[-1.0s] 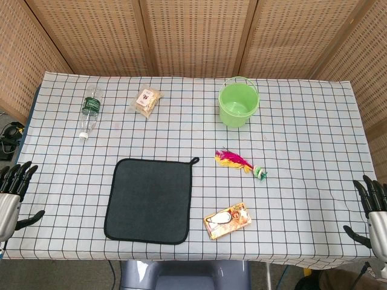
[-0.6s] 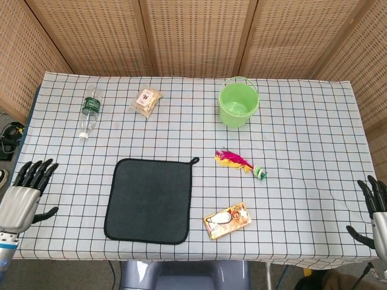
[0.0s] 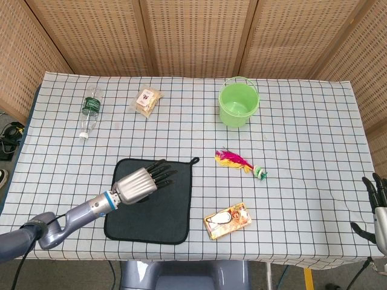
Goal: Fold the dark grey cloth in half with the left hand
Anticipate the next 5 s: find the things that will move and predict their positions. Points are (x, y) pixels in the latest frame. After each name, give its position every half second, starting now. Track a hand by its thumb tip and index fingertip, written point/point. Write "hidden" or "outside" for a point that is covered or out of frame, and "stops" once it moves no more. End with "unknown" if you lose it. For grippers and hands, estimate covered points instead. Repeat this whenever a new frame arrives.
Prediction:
dark grey and yellow cloth: (149, 201) (149, 201) (149, 201) (149, 201) (149, 201) (148, 201) (143, 201) (137, 201) (132, 201) stops
left robot hand: (148, 198)/(172, 181) (184, 198)/(194, 196) (187, 198)/(196, 196) (190, 198)/(200, 197) (190, 198)/(198, 197) (188, 197)/(195, 197) (172, 194)/(178, 193) (147, 194)/(154, 194) (131, 195)/(137, 195) (126, 193)/(132, 193) (123, 192)/(130, 192)
right robot hand: (351, 224)/(363, 178) (355, 223)/(368, 178) (357, 224)/(371, 178) (358, 224)/(372, 178) (359, 224)/(373, 178) (358, 224)/(372, 178) (357, 225)/(370, 178) (354, 225)/(366, 179) (351, 226)/(363, 179) stops

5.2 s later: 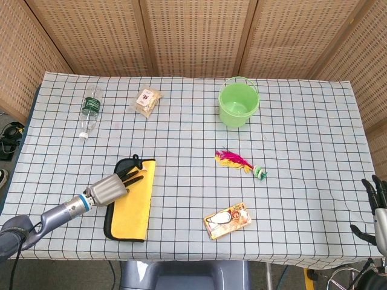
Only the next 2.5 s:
left robot hand: (122, 192)/(129, 191) (118, 191)/(125, 190) (113, 189)/(127, 183) (104, 186)/(125, 170) (79, 179)/(92, 146) (45, 193)/(42, 149)

